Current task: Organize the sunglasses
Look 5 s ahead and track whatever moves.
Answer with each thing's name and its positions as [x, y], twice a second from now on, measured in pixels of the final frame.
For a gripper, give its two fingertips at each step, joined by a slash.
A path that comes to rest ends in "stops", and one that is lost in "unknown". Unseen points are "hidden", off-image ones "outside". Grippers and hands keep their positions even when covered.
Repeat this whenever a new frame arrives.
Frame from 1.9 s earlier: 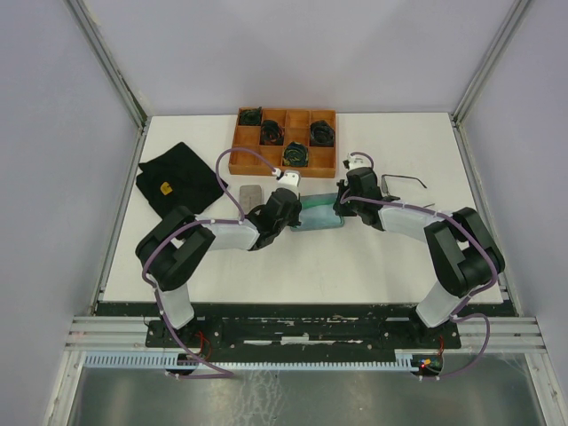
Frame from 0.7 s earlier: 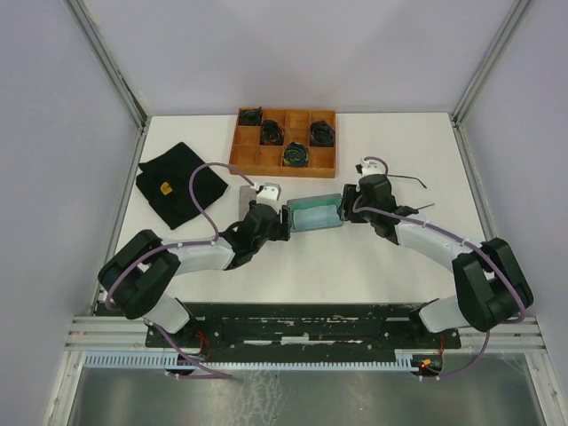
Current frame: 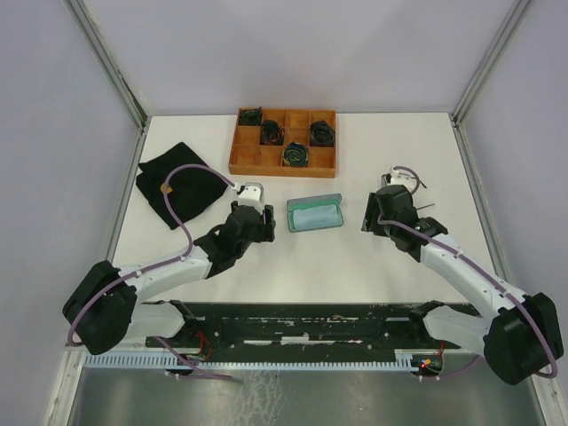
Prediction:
wire-frame sunglasses: [401, 193] hidden [401, 193] [401, 193] [401, 193] [397, 196] [377, 194] [333, 209] [308, 241] [301, 258] [301, 260]
robot's left gripper: [255, 219]/[274, 222] [249, 232]/[266, 233] [247, 239]/[263, 240] [247, 240]/[263, 241] [248, 240]/[264, 241] [247, 241]/[263, 242] [241, 232]/[258, 232] [221, 214]/[241, 213] [212, 215]/[232, 214] [212, 220]/[232, 219] [212, 222]/[232, 220]
robot's right gripper: [365, 220]/[383, 223] [400, 202]/[417, 209] [407, 201]/[420, 214] [401, 206]/[408, 216] [402, 211]/[406, 215] [410, 215]/[410, 215] [408, 205]/[408, 205] [358, 202]/[358, 202] [320, 234]/[320, 234] [312, 241]/[312, 241] [310, 236]/[314, 227]

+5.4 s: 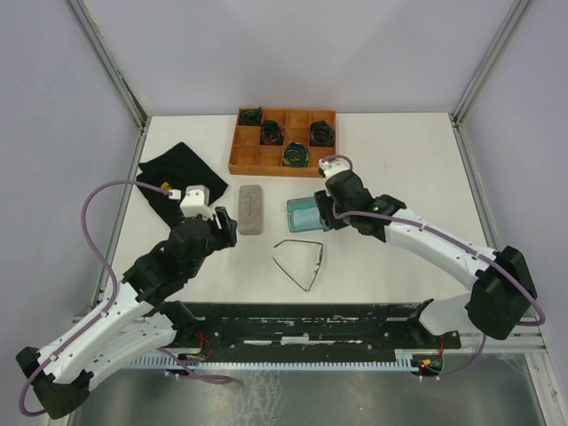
wire-frame sunglasses: [301, 262] [301, 262] [300, 262] [299, 262] [301, 260] [308, 255] [314, 251] stops
robot's right gripper: [321, 220]/[334, 215] [324, 244]/[337, 245] [316, 259]/[324, 259] [317, 260]/[320, 260] [319, 262]/[322, 262] [327, 254]/[327, 254] [329, 245]/[338, 242] [332, 246]/[340, 243] [328, 245]/[335, 243] [329, 245]/[333, 243] [329, 245]/[329, 245]

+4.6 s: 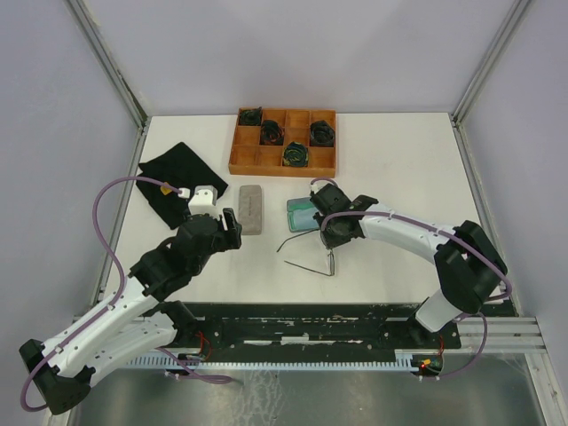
wire-frame sunglasses: [313, 251] [315, 249] [316, 246] [316, 244] [316, 242] [318, 240] [320, 233] [322, 226] [325, 225] [335, 228] [346, 231]
robot's left gripper: [217, 226]/[240, 225] [217, 226]/[240, 225] [236, 225]/[258, 226] [264, 229]/[280, 231] [290, 238]/[306, 244] [299, 236]/[314, 242] [290, 221]/[301, 224] [291, 248]/[291, 248] [299, 241]/[299, 241] [311, 237]/[311, 237] [306, 227]/[317, 233]
robot's right gripper: [329, 245]/[332, 244] [329, 245]/[329, 245] [331, 236]/[331, 236] [327, 237]/[327, 237] [324, 234]/[324, 234] [323, 233]/[323, 233] [350, 220]/[350, 220] [347, 208]/[347, 208] [333, 219]/[333, 219] [326, 230]/[326, 230] [338, 232]/[338, 232]

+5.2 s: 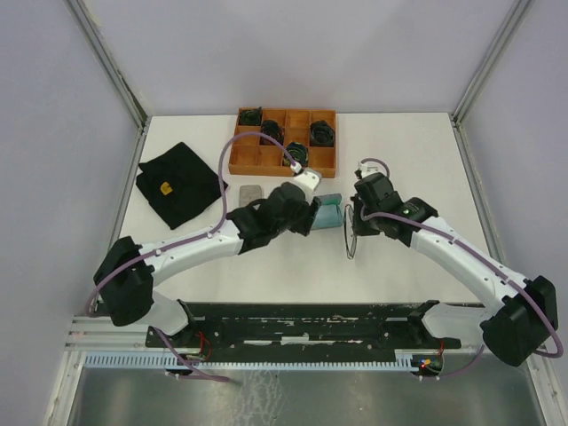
wire-frame sunglasses: [350, 232] [362, 237] [365, 240] [364, 241] [361, 241] [349, 236] [329, 229] [316, 228] [311, 232] [314, 228] [315, 232]
teal glasses case: [315, 213] [315, 213] [316, 213] [315, 215] [309, 222] [304, 232] [304, 233] stops
robot's left gripper: [297, 209]/[313, 218] [310, 179]/[327, 198] [311, 195]/[319, 207] [312, 202]/[315, 206] [296, 210]/[300, 213] [289, 224]/[301, 227] [292, 221]/[306, 225] [294, 228]/[306, 231] stops
robot's right gripper: [355, 227]/[355, 227] [368, 236]/[368, 236] [370, 236]/[370, 236] [369, 238]/[369, 238] [367, 237]/[367, 237] [356, 233]/[356, 233] [334, 224]/[334, 224] [319, 226]/[319, 226] [316, 230]/[316, 230] [319, 224]/[319, 224] [322, 233]/[322, 233]

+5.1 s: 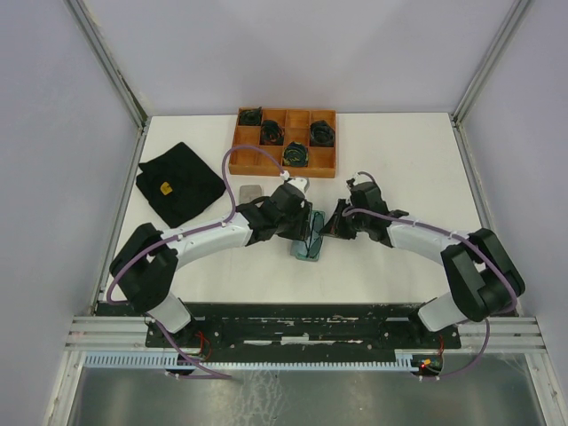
wire-frame sunglasses: [315, 234] [315, 227] [319, 220] [323, 226] [318, 233] [315, 234] stops
robot's left gripper: [295, 230]/[309, 233] [294, 230]/[309, 233] [292, 219]/[311, 222] [293, 211]/[308, 215] [294, 216]/[308, 219] [296, 218]/[309, 221] [296, 222]/[308, 225] [297, 226]/[309, 229] stops
robot's right gripper: [321, 232]/[321, 232] [318, 229]/[318, 229] [325, 216]/[325, 216] [331, 222]/[331, 222] [323, 231]/[323, 231] [319, 229]/[319, 229] [317, 230]/[317, 230] [315, 229]/[317, 230] [320, 225]/[325, 227] [324, 230]/[331, 231] [320, 233]/[326, 235]

